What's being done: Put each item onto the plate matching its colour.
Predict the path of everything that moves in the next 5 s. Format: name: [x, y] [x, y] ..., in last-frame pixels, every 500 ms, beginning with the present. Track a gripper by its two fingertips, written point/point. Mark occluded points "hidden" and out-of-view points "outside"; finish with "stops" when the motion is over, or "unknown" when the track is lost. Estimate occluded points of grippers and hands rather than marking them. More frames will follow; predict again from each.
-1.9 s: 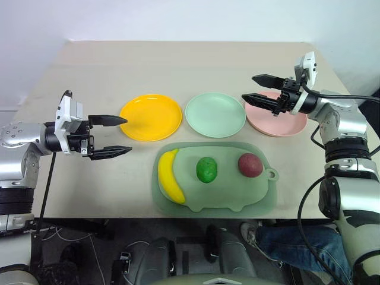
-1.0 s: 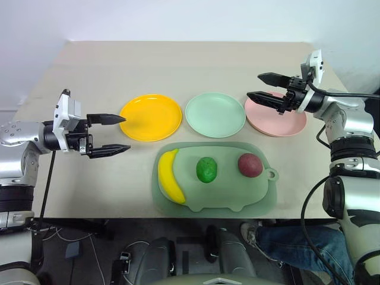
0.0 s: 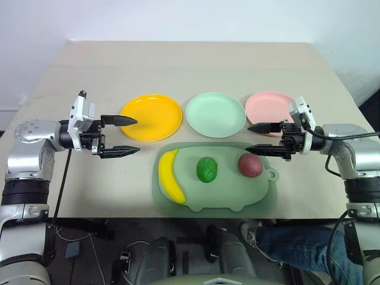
dark red round fruit: [251, 165] [250, 166] [254, 172] [252, 169] [251, 159] [253, 135] [265, 110] [271, 107] [275, 116] [285, 124] [285, 125]
left gripper: [138, 122]/[141, 149] [139, 122]/[141, 149] [139, 122]/[141, 149] [137, 122]/[140, 150] [150, 130]/[152, 157] [162, 135]/[164, 162] [165, 139]/[169, 165] [170, 142]/[173, 168] [165, 143]/[169, 169] [160, 140]/[163, 167] [155, 144]/[157, 172]
right gripper: [247, 129]/[245, 149] [237, 150]/[237, 174] [235, 151]/[234, 174] [237, 156]/[237, 179] [236, 151]/[235, 171] [239, 127]/[235, 146] [255, 102]/[245, 117] [265, 95]/[252, 111] [269, 95]/[253, 112] [247, 99]/[239, 118] [226, 130]/[223, 151]

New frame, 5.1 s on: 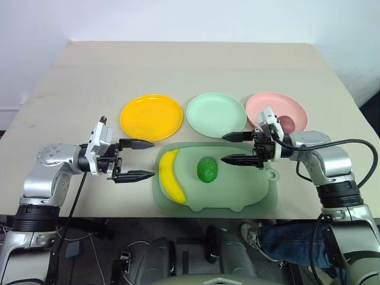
green lime: [207, 170] [207, 170] [206, 164] [210, 140] [217, 106] [195, 109] [198, 110] stops
left gripper: [154, 145]/[156, 173] [154, 145]/[156, 173] [154, 145]/[156, 173] [154, 145]/[156, 173] [154, 144]/[156, 173] [154, 144]/[156, 173] [156, 143]/[157, 172] [162, 134]/[167, 159] [176, 135]/[186, 157] [171, 147]/[183, 166] [167, 157]/[181, 175]
right gripper: [221, 137]/[220, 159] [207, 148]/[206, 170] [205, 155]/[203, 176] [210, 136]/[204, 154] [217, 105]/[207, 118] [217, 100]/[203, 114] [217, 121]/[213, 140] [239, 133]/[236, 152] [237, 130]/[232, 148] [236, 127]/[231, 146] [235, 125]/[230, 144]

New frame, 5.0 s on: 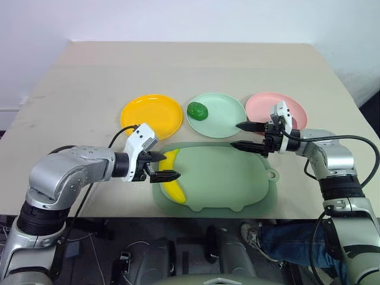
yellow banana: [169, 177] [170, 175] [170, 176] [170, 177] [169, 174] [163, 150] [151, 122] [144, 112] stops
left gripper: [167, 157]/[181, 175] [168, 154]/[183, 170] [161, 150]/[178, 166] [164, 161]/[179, 176] [163, 164]/[175, 176] [156, 143]/[165, 152] [143, 116]/[154, 124] [138, 108]/[151, 116] [127, 96]/[147, 109] [147, 104]/[159, 130] [169, 116]/[180, 142]
right gripper: [235, 125]/[230, 144] [235, 122]/[229, 141] [233, 123]/[227, 142] [234, 121]/[227, 140] [235, 121]/[227, 140] [235, 121]/[227, 140] [235, 121]/[227, 139] [234, 121]/[226, 138] [233, 120]/[225, 137] [233, 119]/[225, 137] [231, 117]/[223, 134]

